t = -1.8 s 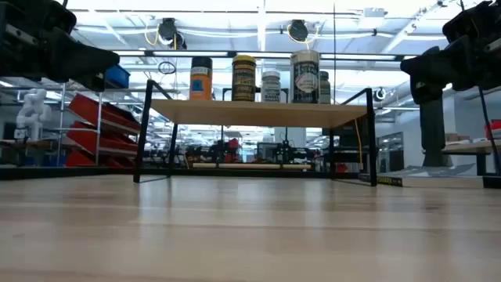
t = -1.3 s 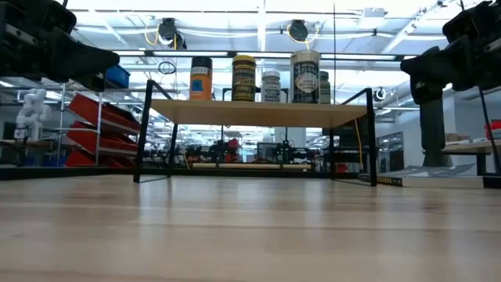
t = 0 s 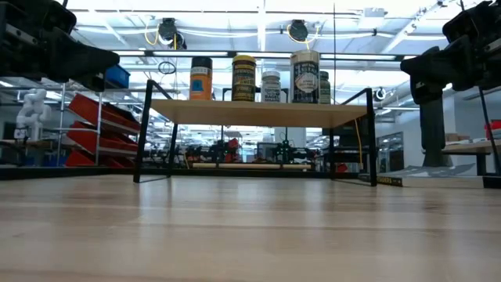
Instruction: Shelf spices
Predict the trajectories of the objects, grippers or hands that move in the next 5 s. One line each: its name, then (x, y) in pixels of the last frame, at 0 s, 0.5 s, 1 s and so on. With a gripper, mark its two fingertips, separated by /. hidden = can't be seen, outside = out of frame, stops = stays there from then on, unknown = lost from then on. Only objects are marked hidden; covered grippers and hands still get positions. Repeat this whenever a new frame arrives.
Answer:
robot's left gripper: (118, 60)/(118, 60) (118, 60)/(118, 60) (118, 60)/(118, 60) (118, 60)/(118, 60) (118, 60)/(118, 60) (118, 60)/(118, 60) (118, 60)/(118, 60) (120, 61)/(120, 61) (120, 61)/(120, 61) (120, 61)/(120, 61) (118, 10)/(118, 10)
robot's right gripper: (400, 68)/(400, 68) (400, 68)/(400, 68) (400, 68)/(400, 68) (400, 68)/(400, 68) (400, 68)/(400, 68) (400, 68)/(400, 68) (400, 63)/(400, 63) (403, 13)/(403, 13) outside outside outside

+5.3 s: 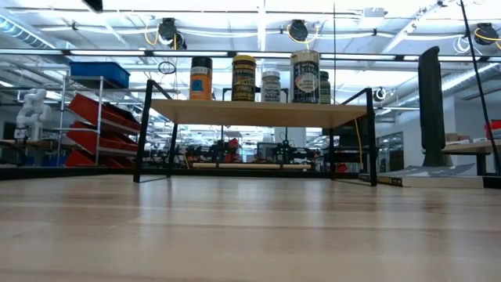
furikake seasoning jar: (305, 78) (305, 78) (305, 78) (305, 78) (305, 78) (305, 78) (305, 78) (305, 78) (305, 77) (305, 76) (306, 42)
robot's right gripper: outside outside outside outside outside outside/(306, 13) (297, 24)/(295, 40) (300, 51)/(299, 63) (302, 59)/(300, 71) (302, 58)/(300, 68) (308, 14)/(303, 31)

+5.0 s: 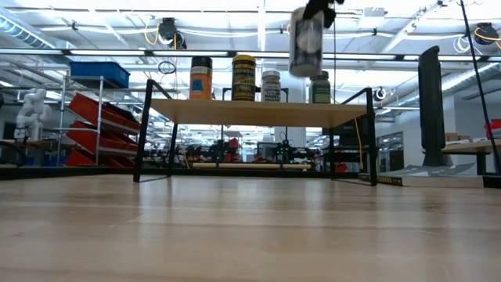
furikake seasoning jar: (306, 42) (376, 2) (419, 31) (430, 75) (410, 128) (412, 148) (409, 148) stops
robot's right gripper: (308, 14)/(303, 31) outside outside/(406, 4) (421, 50)/(407, 75) (401, 96)/(396, 107) (401, 125)/(397, 129) (399, 106)/(393, 117) (380, 67)/(379, 83) (366, 10)/(365, 35) outside outside

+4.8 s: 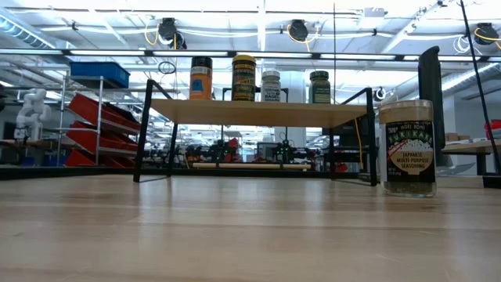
green oregano jar: (319, 89) (319, 89) (319, 89) (319, 89) (319, 89) (320, 89) (318, 78) (312, 52) (306, 26) (289, 19) (254, 77)
robot's right gripper: outside outside (327, 4)/(330, 14) (313, 50)/(314, 61) (313, 71)/(312, 79) (313, 77)/(312, 83) (316, 84)/(315, 88) (315, 69)/(314, 75) (316, 14)/(311, 28) outside/(281, 9) (244, 66)/(243, 76)

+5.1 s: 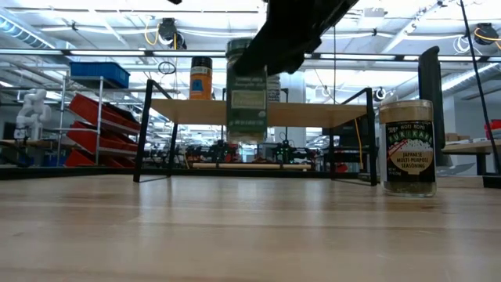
green oregano jar: (247, 91) (229, 132) (231, 142) (232, 144) (232, 144) (232, 144) (231, 144) (200, 113) (157, 105) (148, 116) (148, 129)
robot's left gripper: (181, 4)/outside (174, 22)/outside (195, 33)/(189, 6) (207, 60)/(204, 35) (232, 95)/(235, 81) (243, 130)/(244, 125) (242, 144)/(241, 140) (210, 111)/(206, 106) (171, 97)/(164, 93) (162, 113)/(157, 108) (161, 139)/(155, 139)
robot's right gripper: (238, 73)/(238, 82) (221, 113)/(223, 118) (220, 117)/(223, 122) (269, 36)/(262, 57) outside/(319, 3) outside/(319, 17) outside/(319, 17) outside/(320, 18) outside/(329, 24) outside/(330, 19) outside/(322, 12)

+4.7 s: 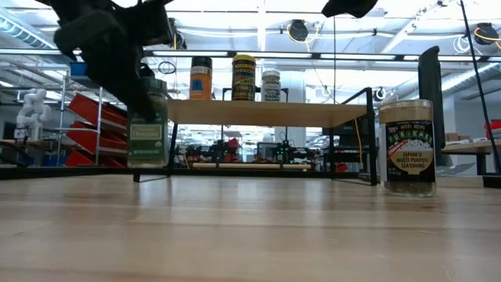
green oregano jar: (148, 123) (148, 133) (147, 144) stops
orange spice bottle with black cap: (201, 79) (201, 79) (201, 79) (201, 79) (201, 79) (201, 79) (201, 79) (198, 71) (192, 57) (177, 36) (126, 5)
robot's left gripper: (162, 123)/(155, 120) (161, 140)/(155, 141) (167, 131)/(159, 130) (176, 72)/(171, 58) (181, 27)/(192, 25) (193, 49)/(199, 43) (203, 68)/(206, 60) (211, 79)/(213, 71) (211, 78)/(212, 72) (193, 20)/(191, 5) (143, 0)/outside
robot's right gripper: outside/(326, 14) outside/(322, 12) outside/(323, 12) outside/(323, 12) outside/(322, 12) outside/(321, 10) outside/(321, 10) outside/(321, 10) outside/(320, 10) outside/(320, 10) outside/(314, 18)

